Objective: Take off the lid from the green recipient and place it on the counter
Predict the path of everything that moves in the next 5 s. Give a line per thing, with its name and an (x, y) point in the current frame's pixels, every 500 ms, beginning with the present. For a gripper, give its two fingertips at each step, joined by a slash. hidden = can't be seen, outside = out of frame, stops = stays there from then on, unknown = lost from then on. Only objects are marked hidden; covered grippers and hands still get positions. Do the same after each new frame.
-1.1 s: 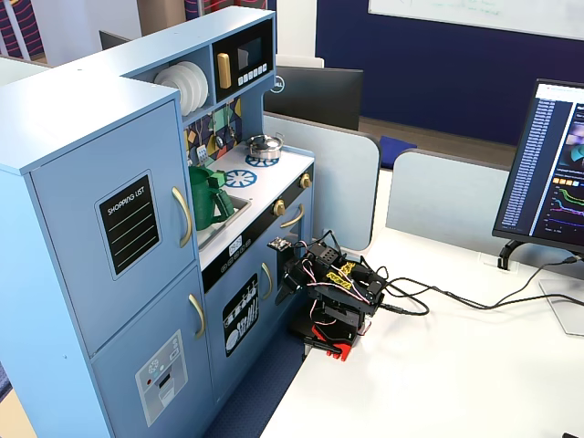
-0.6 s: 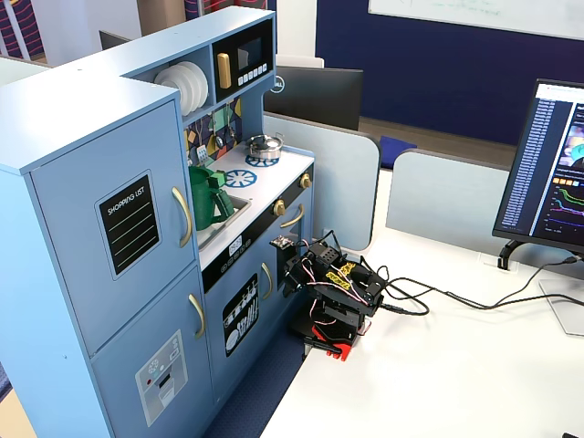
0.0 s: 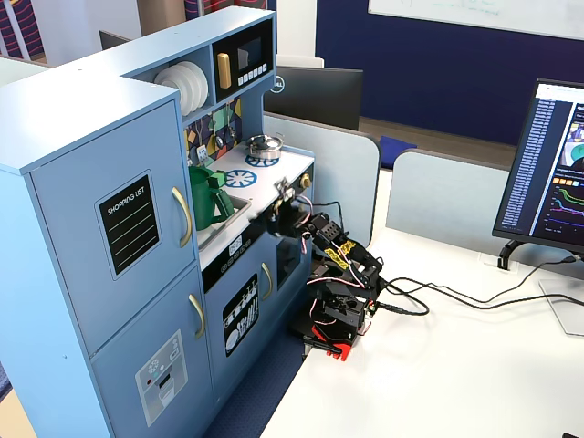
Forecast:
green lid: (202, 176) (202, 176) (202, 176) (202, 176) (202, 176) (201, 174) (201, 172) (214, 162) (248, 152) (253, 174) (255, 182)
black robot gripper: (249, 220)/(255, 216) (225, 205)/(239, 194) (216, 198)/(234, 181) (211, 190)/(229, 173) (204, 187)/(221, 173) (204, 182)/(218, 172) (204, 178)/(215, 171) (218, 166)/(229, 159) (253, 156)/(266, 149) (257, 177)/(271, 173) (260, 184)/(273, 180)

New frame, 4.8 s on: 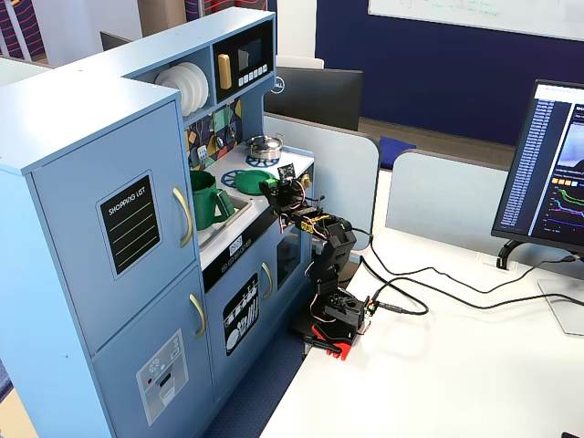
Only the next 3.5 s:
black robot gripper: (260, 183)/(273, 180) (260, 184)/(274, 181) (254, 186)/(275, 179) (255, 205)/(273, 198) (255, 237)/(266, 232) (259, 262)/(266, 258) (268, 283)/(273, 279) (277, 303)/(280, 300)

